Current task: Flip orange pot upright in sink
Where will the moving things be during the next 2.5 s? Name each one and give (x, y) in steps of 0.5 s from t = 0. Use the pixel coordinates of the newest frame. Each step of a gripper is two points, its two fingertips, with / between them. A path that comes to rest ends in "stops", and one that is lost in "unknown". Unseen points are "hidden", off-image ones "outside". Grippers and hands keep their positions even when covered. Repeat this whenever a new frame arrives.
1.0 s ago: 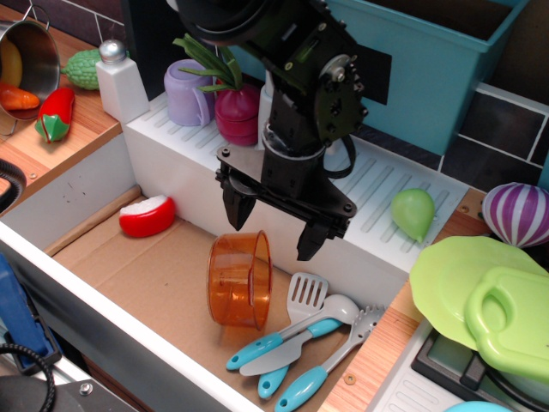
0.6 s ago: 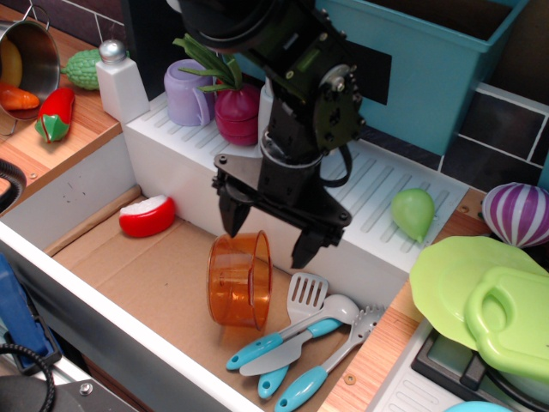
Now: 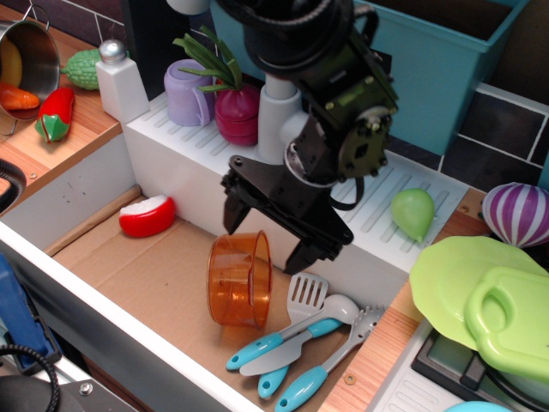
translucent orange pot: (240, 281) (240, 281) (242, 281) (240, 282) (211, 280) (181, 280)
black robot gripper: (230, 234)/(287, 274) (225, 244)/(280, 282) (210, 251)/(252, 280) (199, 254)/(215, 266) (167, 252)/(177, 259) (143, 253)/(150, 259)

